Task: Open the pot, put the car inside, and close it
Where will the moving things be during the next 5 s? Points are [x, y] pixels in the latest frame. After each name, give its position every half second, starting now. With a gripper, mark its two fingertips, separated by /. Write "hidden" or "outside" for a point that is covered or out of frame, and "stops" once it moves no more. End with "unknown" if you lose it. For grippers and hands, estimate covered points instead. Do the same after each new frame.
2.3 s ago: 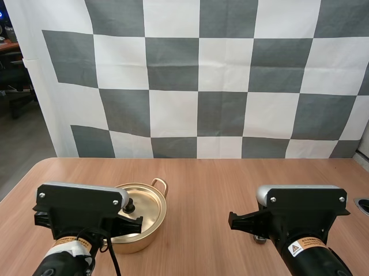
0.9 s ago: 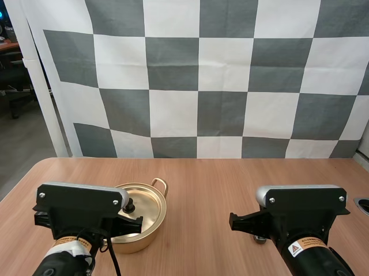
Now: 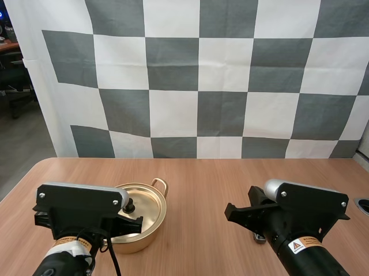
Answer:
robot's left gripper: [106, 195]/[106, 195] [105, 193]/[105, 193] [97, 165]/[97, 165] [102, 124]/[102, 124] [99, 111]/[99, 111] [108, 137]/[108, 137] [110, 135]/[110, 135] [81, 102]/[111, 112] [94, 108]/[129, 117] [106, 163]/[138, 169] [107, 182]/[138, 188]
robot's right gripper: [254, 193]/[254, 193] [265, 186]/[265, 186] [285, 156]/[285, 156] [293, 134]/[293, 134] [288, 121]/[288, 121] [293, 124]/[294, 124] [293, 124]/[293, 124] [293, 124]/[293, 124] [287, 124]/[287, 124] stops

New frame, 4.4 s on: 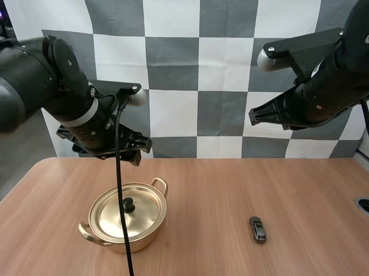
gold pot lid with black knob: [127, 212] [127, 212] [127, 212] [127, 212] [127, 212] [127, 212] [127, 212] [128, 211] [134, 188] [126, 123] [89, 75]
robot's left gripper: [105, 155]/[137, 161] [107, 182]/[138, 188] [111, 207]/[141, 213] [113, 199]/[142, 207] [116, 204]/[144, 211] [118, 201]/[145, 207] [118, 199]/[145, 206] [126, 201]/[137, 204] [129, 183]/[139, 185] [130, 112]/[143, 115] [65, 54]/[85, 65]
robot's right gripper: [287, 124]/[287, 124] [287, 124]/[287, 124] [287, 124]/[287, 124] [287, 124]/[287, 124] [287, 124]/[287, 124] [287, 124]/[287, 124] [285, 124]/[285, 124] [285, 124]/[285, 124] [285, 124]/[285, 124] [295, 125]/[295, 124] [289, 173]/[289, 173]

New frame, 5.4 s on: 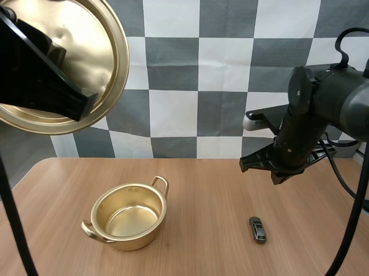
gold pot lid with black knob: [52, 56] [64, 74] stops
gray toy car: [258, 230] [258, 230] [258, 230] [258, 230] [258, 230] [258, 230] [258, 230] [258, 230] [258, 230] [258, 230] [255, 221]
robot's left gripper: [29, 42]/[57, 57] [47, 63]/[71, 76] stops
robot's right gripper: [277, 179]/[277, 179] [263, 190]/[293, 180] [259, 190]/[290, 181] [242, 215]/[270, 208] [247, 211]/[276, 206] [244, 220]/[274, 217] [253, 234]/[283, 233] [244, 230]/[272, 230] [243, 235]/[270, 234] [243, 233]/[269, 232] [242, 236]/[266, 234]

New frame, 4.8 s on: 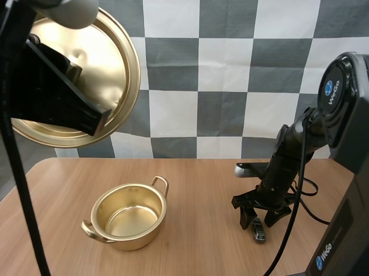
gold pot lid with black knob: [67, 73] [64, 73] [60, 74] [51, 72] [1, 73] stops
gray toy car: [258, 230] [252, 208] [247, 186] [241, 144] [218, 130] [166, 162] [145, 180] [135, 193] [131, 206] [131, 214] [131, 215]
robot's left gripper: [50, 63]/[74, 76] [49, 63]/[73, 76] [49, 63]/[73, 76] [31, 61]/[57, 76] outside outside outside stops
robot's right gripper: [242, 235]/[267, 233] [248, 235]/[261, 234] [247, 232]/[259, 231] [231, 139]/[242, 139] [209, 118]/[220, 115] [147, 155]/[157, 150] [126, 179]/[136, 174] [119, 189]/[129, 184] [113, 205]/[122, 200] [115, 213]/[124, 208] [115, 213]/[124, 207]

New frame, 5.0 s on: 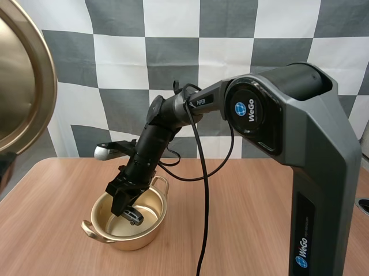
gold pot lid with black knob: [0, 74] [0, 74] [0, 74] [0, 74] [12, 86] [72, 131] [112, 164] [122, 182] [124, 192] [125, 202] [129, 206]
gray toy car: [131, 215] [134, 212] [130, 225] [130, 225] [130, 225] [130, 225] [130, 225] [130, 225] [130, 225] [130, 225] hidden
robot's left gripper: outside outside outside outside outside [68, 142]/[86, 150] [108, 152]/[121, 157] [119, 170]/[131, 173] [121, 182]/[133, 185] [123, 191]/[134, 193] [127, 192]/[138, 195]
robot's right gripper: [115, 213]/[124, 207] [119, 210]/[128, 205] [115, 212]/[130, 203] [112, 198]/[132, 188] [132, 137]/[154, 123] [177, 62]/[207, 47] outside outside outside outside outside

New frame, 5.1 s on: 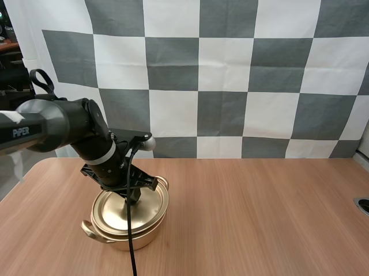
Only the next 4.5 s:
robot's left gripper: [128, 193]/[138, 196] [128, 197]/[138, 200] [125, 197]/[135, 199] [118, 195]/[143, 203] [118, 185]/[144, 194] [114, 148]/[140, 160] [115, 129]/[116, 129] [82, 59]/[82, 59] [75, 89]/[75, 89] [98, 150]/[98, 150]
robot's right gripper: outside outside outside outside outside outside outside [335, 84]/[337, 84] [308, 119]/[308, 119] [275, 159]/[275, 159]

